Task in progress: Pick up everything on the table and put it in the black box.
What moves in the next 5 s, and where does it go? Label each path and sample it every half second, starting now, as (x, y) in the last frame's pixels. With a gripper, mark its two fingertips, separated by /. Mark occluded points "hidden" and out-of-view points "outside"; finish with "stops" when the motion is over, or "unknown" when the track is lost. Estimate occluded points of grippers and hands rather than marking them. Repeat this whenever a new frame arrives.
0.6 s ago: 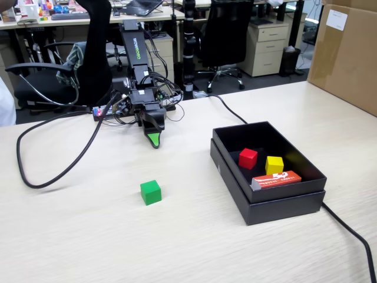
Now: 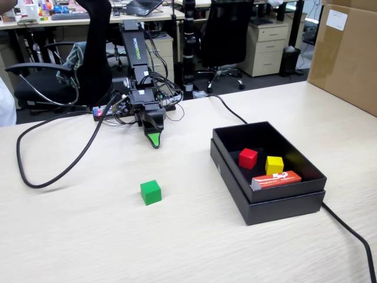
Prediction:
green cube: (151, 192) (151, 192) (151, 192) (151, 192) (151, 192) (151, 192) (151, 187) (150, 179) (204, 129) (250, 148) (248, 169)
black robot gripper: (156, 147)/(158, 146) (156, 147)/(158, 146) (156, 144)/(158, 142) (153, 135)/(157, 133) (154, 162)/(156, 164) (152, 186)/(153, 195) (150, 186)/(151, 199) (150, 179)/(151, 191) (200, 136)/(209, 140) (247, 154)/(258, 157) (242, 164)/(258, 165)

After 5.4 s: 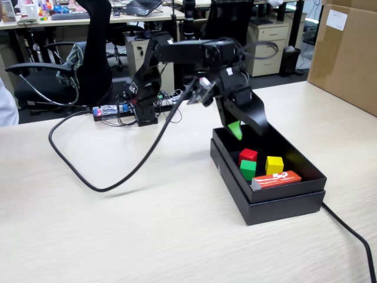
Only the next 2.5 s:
black robot gripper: (240, 140)/(261, 135) (183, 101)/(190, 98) (163, 123)/(165, 120) (158, 140)/(160, 138) (157, 144)/(158, 141) (155, 147)/(157, 145)

